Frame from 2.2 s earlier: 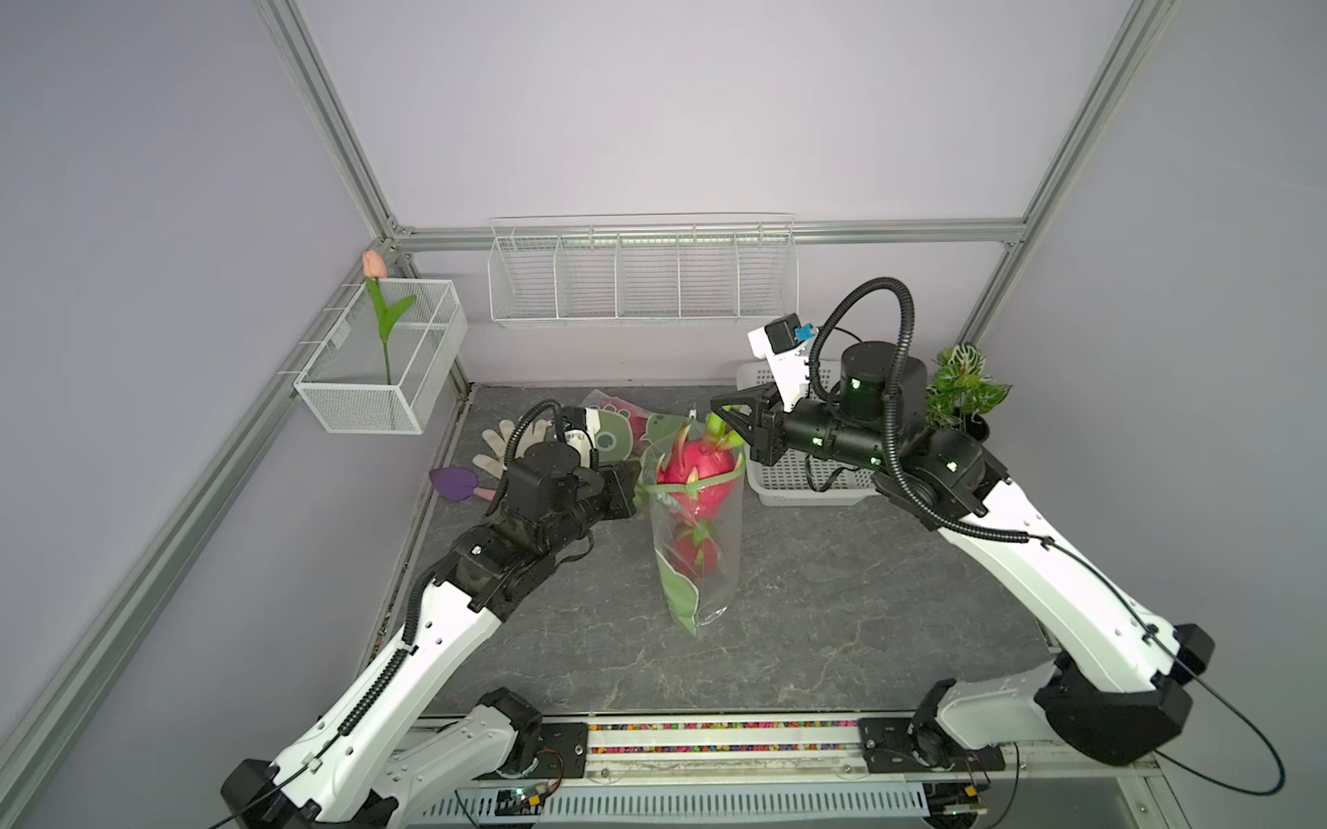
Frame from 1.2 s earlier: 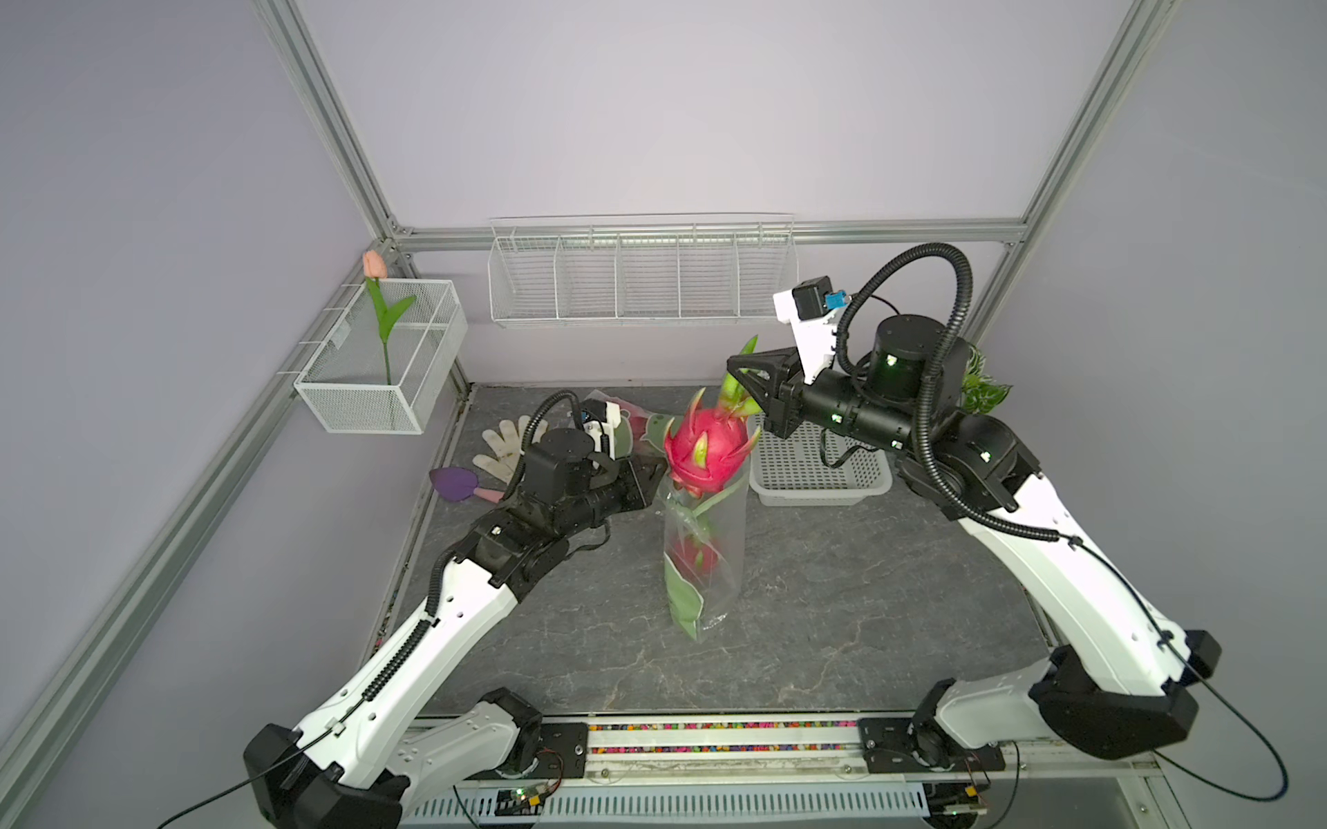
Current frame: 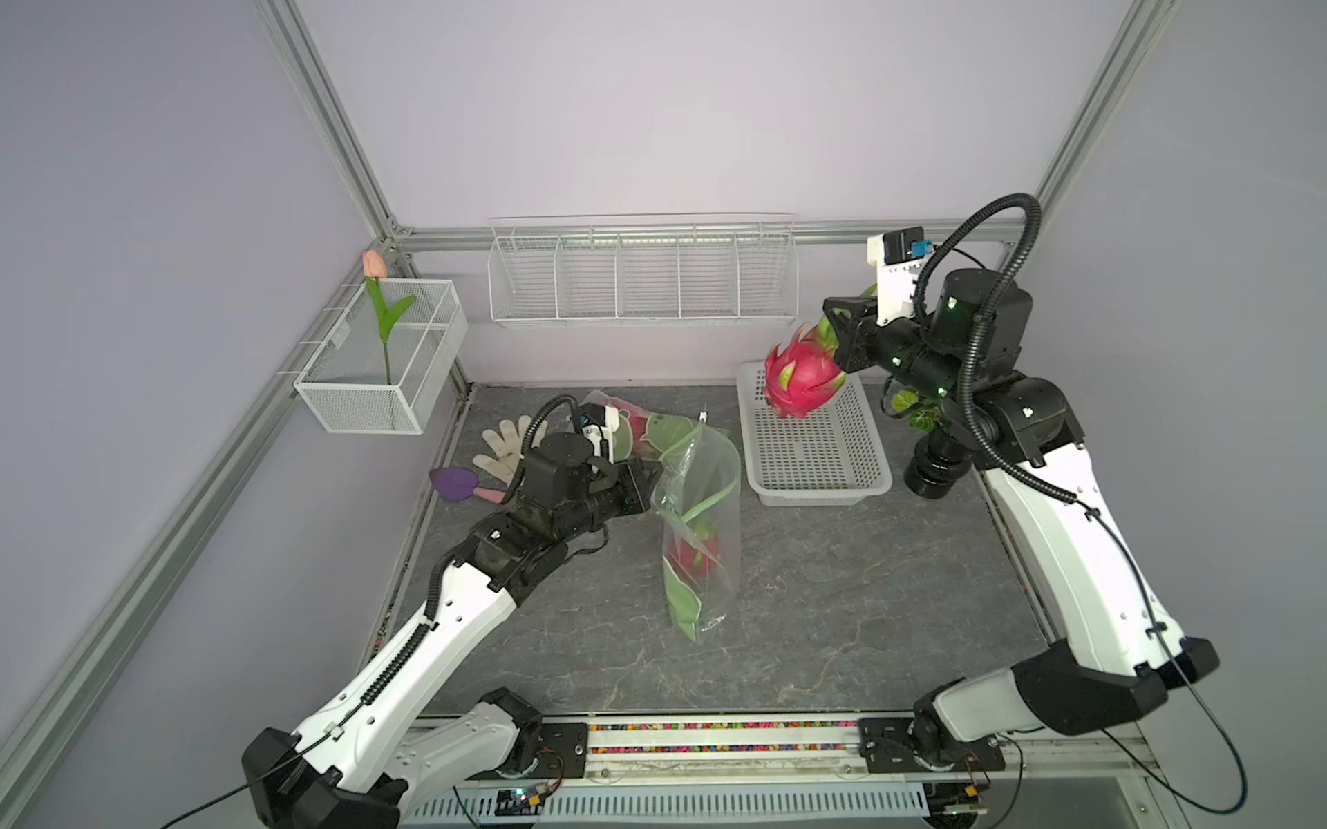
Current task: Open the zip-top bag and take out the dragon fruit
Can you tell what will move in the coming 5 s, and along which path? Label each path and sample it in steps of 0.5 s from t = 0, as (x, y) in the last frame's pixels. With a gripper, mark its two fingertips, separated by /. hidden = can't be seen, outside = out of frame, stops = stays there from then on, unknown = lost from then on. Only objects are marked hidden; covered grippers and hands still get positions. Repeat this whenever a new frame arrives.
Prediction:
large pink dragon fruit: (807, 371) (815, 391) (820, 403) (816, 399) (814, 397) (818, 401) (823, 409) (827, 427) (827, 446) hidden (825, 441)
robot's left gripper: (659, 467)/(660, 467) (658, 470)/(659, 469) (656, 473)/(657, 473) (654, 475)/(655, 475) (653, 475)/(654, 475) (653, 475)/(654, 475) (653, 476)/(654, 475) (656, 463)/(658, 463) (676, 460)/(677, 460) (690, 464)/(691, 464) (692, 468)/(693, 468)
robot's right gripper: (824, 304)/(826, 303) (834, 332)/(836, 332) (832, 355)/(834, 355) (821, 345)/(823, 345) (816, 349)/(821, 349) (809, 357)/(834, 357) (821, 315)/(853, 319) (748, 364)/(775, 361) (698, 447)/(719, 440) (716, 492)/(736, 487) (721, 514)/(741, 509)

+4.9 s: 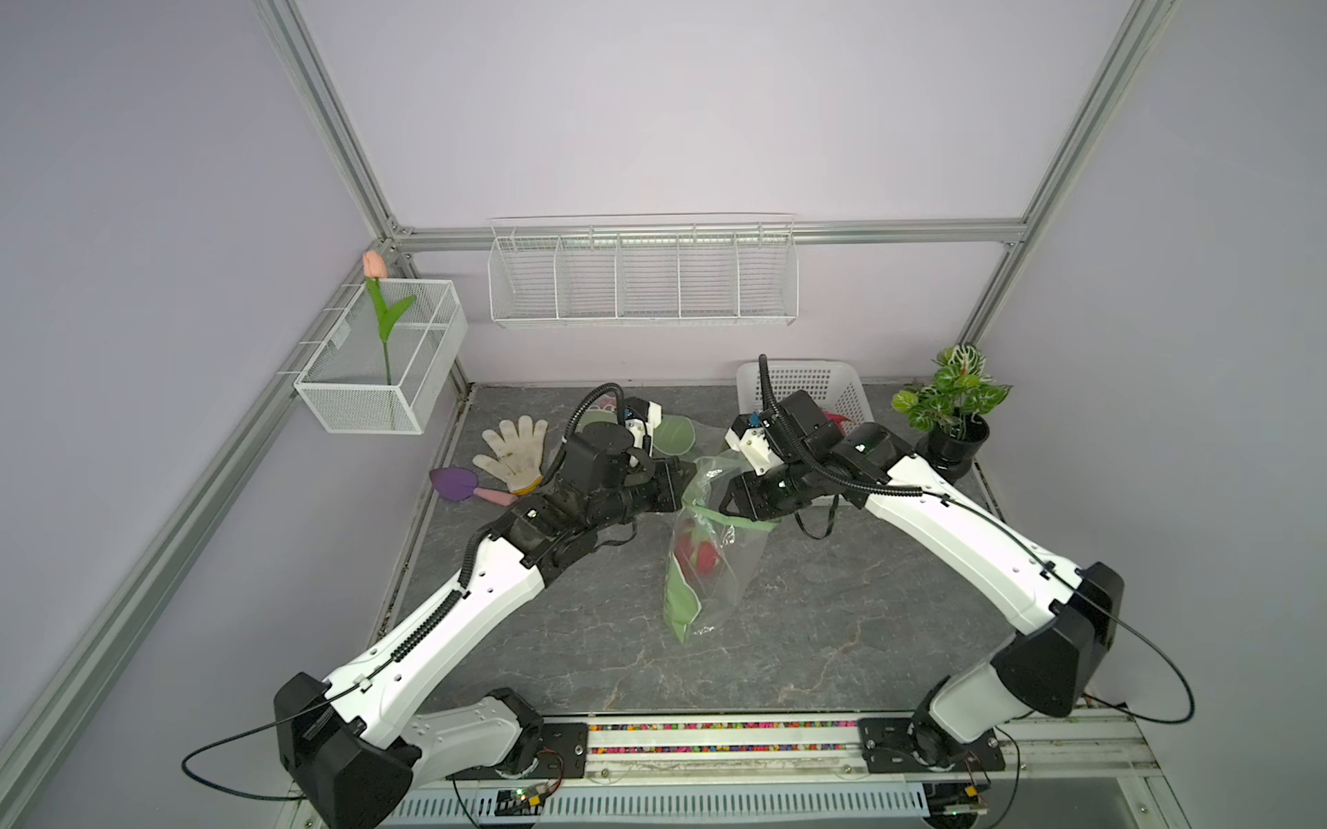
small pink dragon fruit: (699, 551) (697, 551) (697, 556) (705, 569) (711, 578) (715, 602) (709, 615) (715, 618) (713, 616) (708, 616) (702, 616)
clear zip-top bag with green print: (713, 545) (711, 547) (710, 550) (709, 556) (715, 569) (710, 589) (707, 599) (710, 612) stops
robot's left gripper: (692, 468)/(693, 468) (691, 470)/(693, 470) (686, 471)/(688, 471) (684, 476)/(686, 476) (698, 491)/(709, 490) (639, 510)/(663, 505) (643, 588)/(670, 579) (668, 595)/(688, 584) (674, 586)/(688, 578) stops
robot's right gripper: (722, 511)/(743, 506) (708, 514)/(728, 509) (695, 514)/(715, 509) (699, 522)/(719, 517) (724, 556)/(742, 551) (747, 595)/(764, 592) (738, 613)/(756, 612) (730, 633)/(749, 631) (724, 651)/(742, 649) (717, 643)/(735, 644) (695, 646)/(712, 649)

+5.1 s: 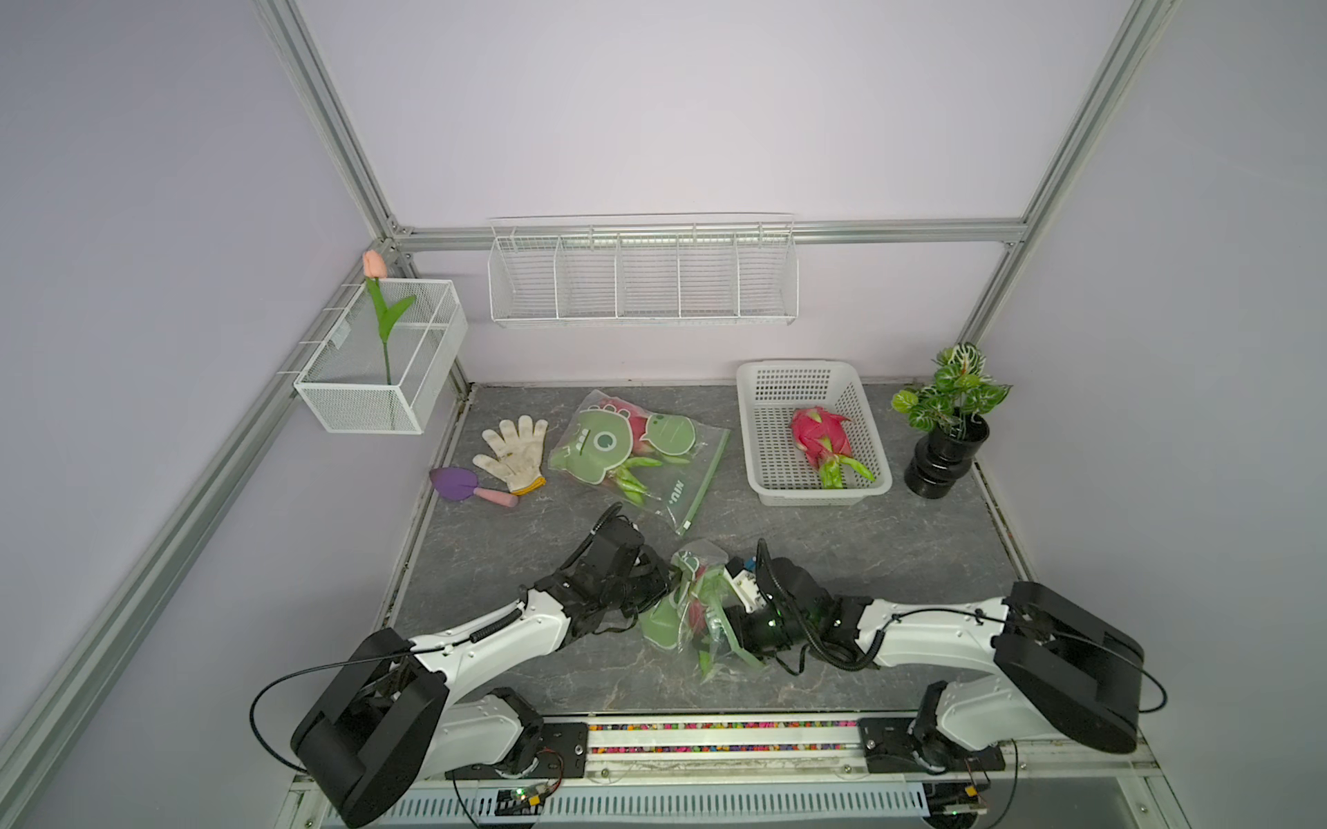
small pink dragon fruit: (701, 616) (703, 613) (716, 602) (722, 595) (726, 589) (751, 590) (758, 584) (764, 582) (767, 581) (758, 583) (756, 579)
clear zip-top bag with green print: (699, 611) (695, 609) (709, 598) (714, 592) (715, 589) (706, 586) (717, 596) (724, 594) (728, 592) (719, 588) (696, 582)
robot's left gripper: (672, 583)/(681, 576) (634, 586)/(656, 571) (634, 587)/(664, 578) (662, 600)/(677, 598) (651, 582)/(652, 582) (577, 568)/(579, 568) (544, 573)/(545, 572) (624, 571)/(653, 563) (652, 571)/(668, 568) (648, 566)/(649, 566) (625, 567)/(626, 567)
robot's right gripper: (693, 644)/(708, 647) (701, 643)/(705, 644) (722, 627)/(724, 627) (728, 629)/(730, 629) (734, 617)/(736, 617) (744, 610)/(745, 610) (770, 616)/(771, 616) (774, 616)/(775, 616) (770, 609)/(772, 609) (764, 607)/(770, 607) (759, 600)/(761, 600)

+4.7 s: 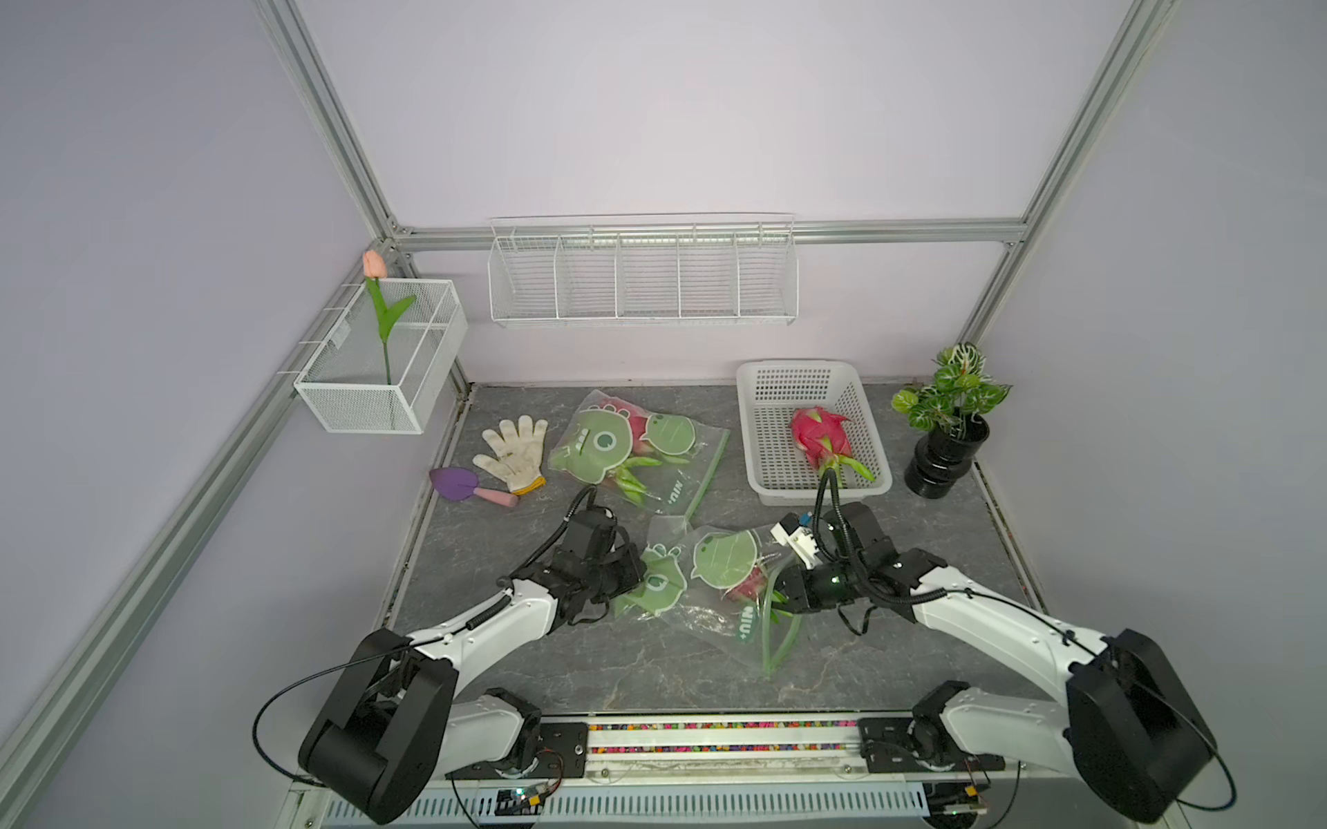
small pink dragon fruit: (755, 584) (758, 574) (788, 526) (794, 431) (778, 385) (769, 395) (766, 414) stops
clear zip-top bag with green print: (715, 587) (678, 573) (656, 564) (653, 564) (652, 562) (645, 553) (636, 537) (604, 526) (566, 517) (543, 512) (543, 512)
robot's left gripper: (643, 569)/(644, 568) (601, 564)/(602, 563) (576, 575)/(577, 574) (574, 575)/(575, 574) (572, 576)/(573, 575) (568, 564)/(569, 563) (564, 523)/(565, 522) (526, 507)/(527, 506) (491, 497)/(493, 496) stops
robot's right gripper: (758, 601)/(763, 601) (764, 594)/(765, 594) (786, 564)/(787, 564) (795, 445)/(796, 446) (770, 401)/(771, 402) (760, 409)/(761, 409) (755, 417)/(770, 421) (743, 416)/(764, 419) (693, 485)/(715, 489) (676, 500)/(705, 506) (674, 504)/(703, 511)

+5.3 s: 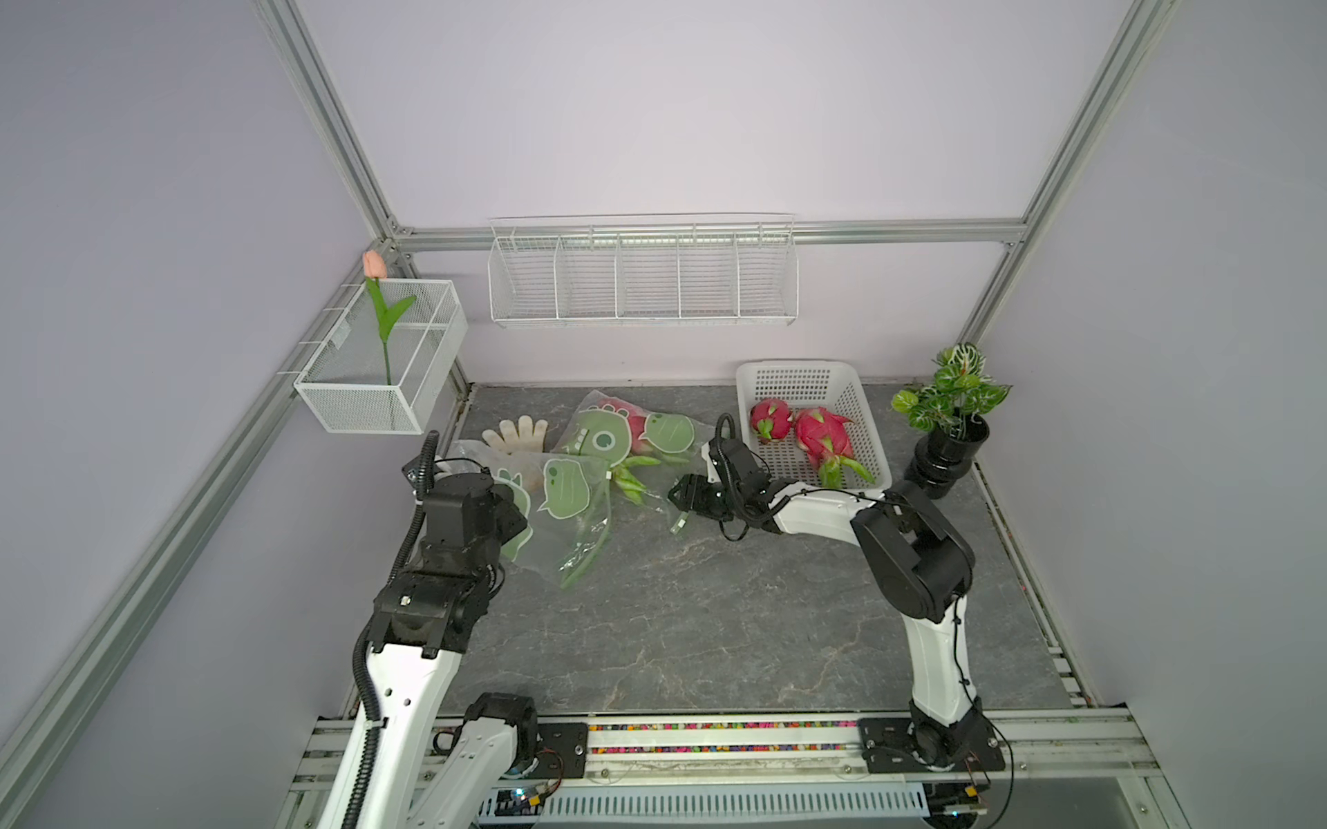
clear zip-top bag with green print: (543, 512) (543, 512) (545, 503) (547, 489) (534, 441) (587, 419) (643, 417) (652, 418) (665, 414) stops
clear zip-top bag of dragon fruits: (639, 452) (639, 452) (643, 445) (649, 433) (696, 500) (716, 531) (750, 553) (749, 546) (745, 535) stops
robot's left gripper: (486, 501)/(487, 500) (486, 501)/(487, 500) (487, 497)/(488, 497) (483, 483)/(484, 482) (473, 431)/(475, 430) (533, 399)/(534, 398) (605, 385)/(606, 384) (597, 413)/(598, 412) (611, 411)/(619, 403) (581, 401)/(605, 385) (663, 472)/(691, 483)
robot's right gripper: (669, 495)/(692, 502) (667, 487)/(685, 494) (673, 491)/(677, 493) (662, 429)/(663, 429) (673, 442)/(674, 442) (724, 486)/(725, 486) (749, 488)/(750, 488) (753, 490)/(755, 490) (760, 488)/(761, 488) stops

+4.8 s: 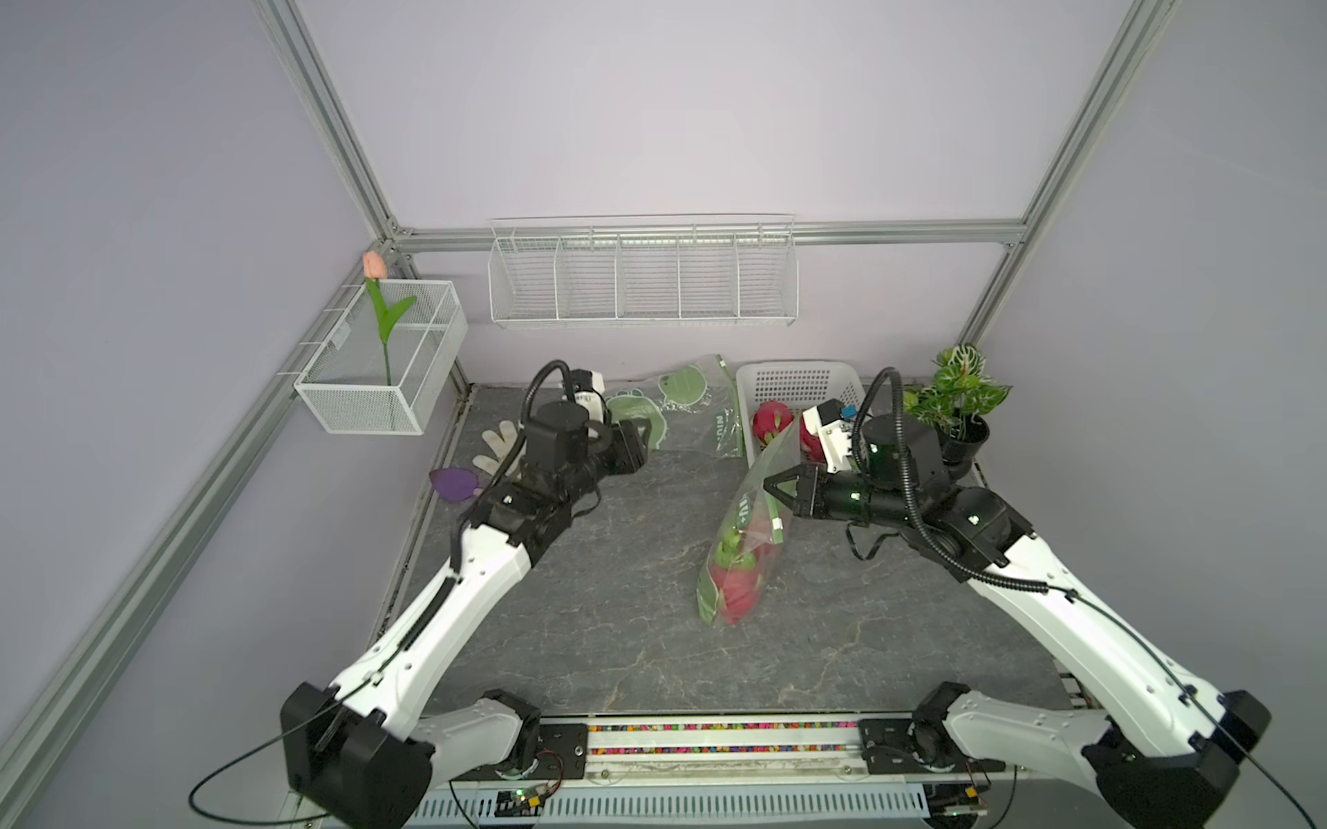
clear zip-top bag of dragon fruits: (746, 535) (746, 533) (750, 526) (748, 525) (731, 530) (703, 545) (714, 561) (715, 558) stops
robot's left gripper: (619, 427)/(649, 423) (717, 511)/(739, 532) (751, 512)/(772, 532) (759, 498)/(761, 499) (718, 477)/(719, 478) (720, 488)/(721, 489) (726, 503)/(727, 504) (719, 484)/(727, 503) (720, 492)/(721, 494) stops
robot's right gripper: (765, 483)/(766, 483) (763, 477)/(765, 478) (764, 473)/(767, 474) (766, 467)/(780, 472) (775, 480)/(791, 459) (746, 494)/(759, 454) (737, 506)/(744, 470) (739, 493)/(739, 491) (738, 494)/(739, 490) (733, 504)/(735, 480) (726, 498)/(727, 479)

